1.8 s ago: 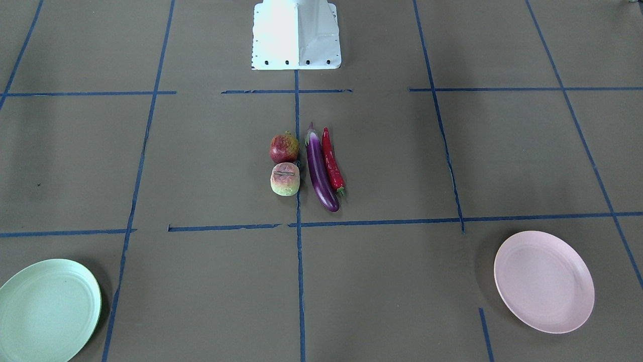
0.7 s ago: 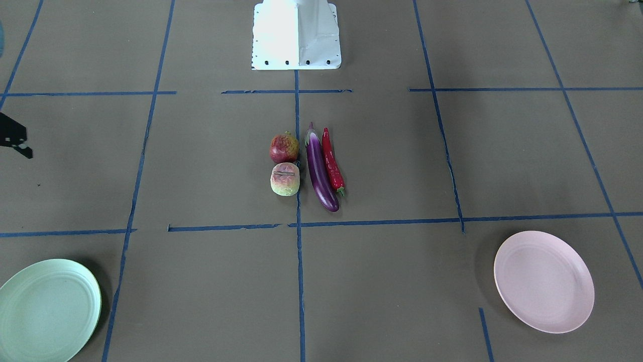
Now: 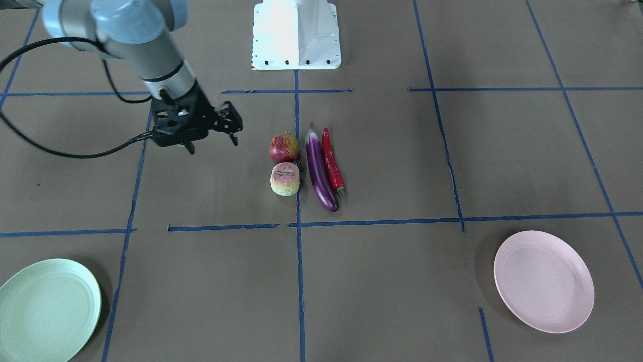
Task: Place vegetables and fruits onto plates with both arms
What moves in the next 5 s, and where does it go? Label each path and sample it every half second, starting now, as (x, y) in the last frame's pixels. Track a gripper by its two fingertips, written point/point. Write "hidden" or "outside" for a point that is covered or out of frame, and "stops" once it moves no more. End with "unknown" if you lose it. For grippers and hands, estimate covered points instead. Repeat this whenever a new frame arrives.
red pomegranate: (284, 148) (284, 148) (284, 149) (284, 150) (274, 157) (172, 217) (70, 278) (43, 293) (41, 290) stops
robot's left gripper: outside outside outside outside outside outside outside outside outside outside (622, 138)/(581, 127)
robot's right gripper: (236, 144)/(196, 152) (294, 143)/(257, 145) (304, 148)/(268, 149) (301, 152)/(268, 152) (292, 154)/(262, 155) (208, 195)/(172, 199) (92, 270)/(53, 280) (60, 292)/(23, 303) (59, 290)/(12, 303) (47, 279)/outside (18, 239)/outside

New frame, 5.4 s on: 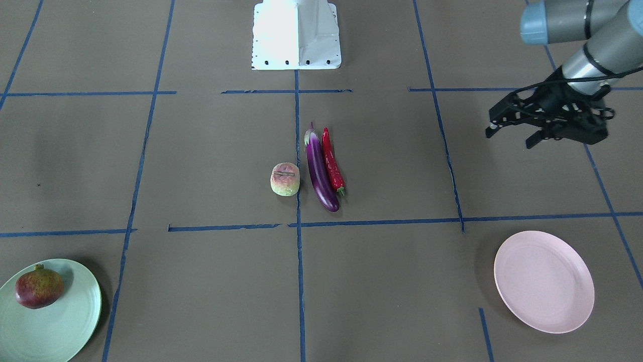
long purple eggplant: (320, 171) (320, 171) (320, 171) (319, 171) (318, 172) (342, 181) (388, 199) (446, 231) (507, 266) (546, 289) (549, 289)
robot's left gripper: (517, 146)/(481, 136) (429, 140)/(392, 136) (366, 141)/(332, 143) (327, 152)/(299, 155) (320, 161)/(296, 163) (318, 162)/(306, 163) (390, 186)/(377, 188) (513, 249)/(499, 250) (553, 276)/(540, 276) (566, 261)/(531, 258) (570, 249)/(532, 246)
robot's right gripper: outside outside outside outside outside outside outside outside outside outside (21, 157)/outside

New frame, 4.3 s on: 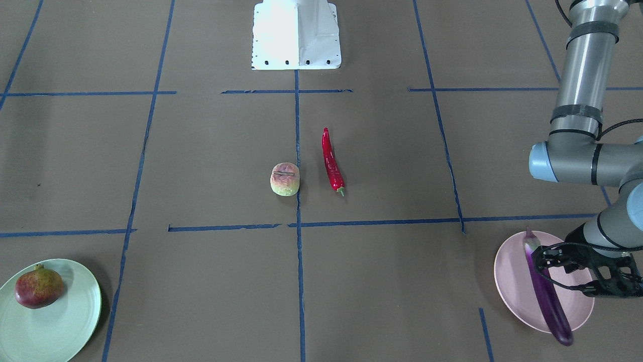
pale pink-green peach: (285, 179) (285, 179) (285, 179) (285, 179) (285, 179) (285, 179) (282, 184) (274, 194) (160, 261) (81, 309) (69, 316)
robot's left gripper: (561, 269)/(535, 268) (570, 252)/(533, 249) (568, 247)/(529, 243) (563, 244)/(524, 242) (561, 240)/(522, 238) (561, 240)/(522, 237) (560, 239)/(522, 237) (559, 238)/(521, 236) (551, 236)/(514, 234) (546, 235)/(508, 232) (545, 235)/(507, 232)
robot's right gripper: outside outside (129, 166)/(85, 175) (248, 176)/(207, 177) (294, 187)/(255, 185) (303, 185)/(267, 184) (302, 184)/(270, 183) (281, 205)/(251, 205) (182, 264)/(146, 269) (95, 310)/(57, 318) (88, 310)/(46, 319)

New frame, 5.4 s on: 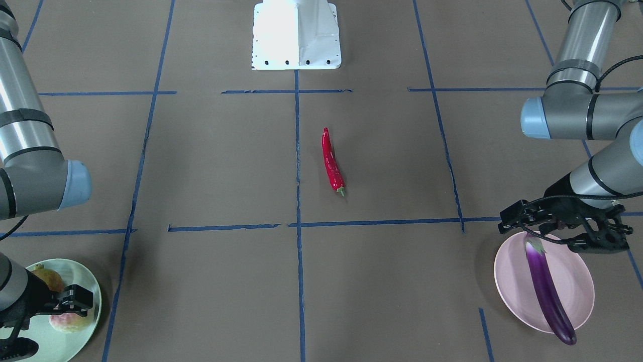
red chili pepper: (333, 163) (333, 163) (333, 163) (333, 163) (331, 164) (352, 175) (391, 196) (462, 231) (538, 268) (536, 273) (526, 275)
robot's left gripper: (537, 232)/(500, 231) (472, 219)/(438, 221) (405, 199)/(371, 204) (358, 171)/(324, 177) (340, 163)/(315, 167) (334, 166)/(325, 168) (386, 195)/(376, 196) (499, 245)/(488, 245) (546, 269)/(534, 269) (564, 270)/(531, 270) (603, 249)/(564, 245)
robot's right gripper: (84, 312)/(31, 323) (23, 286)/outside outside outside outside outside outside outside stops

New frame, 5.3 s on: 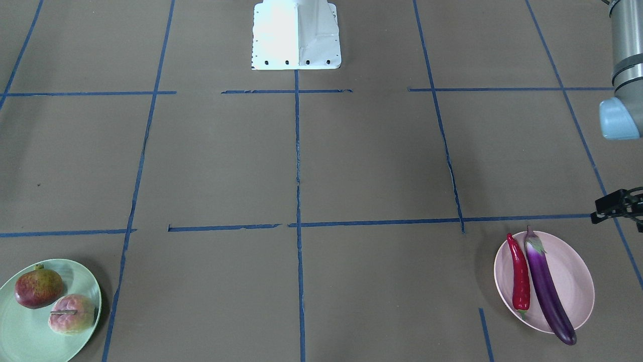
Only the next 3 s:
robot's left gripper: (635, 227)/(593, 219) outside outside outside outside stops

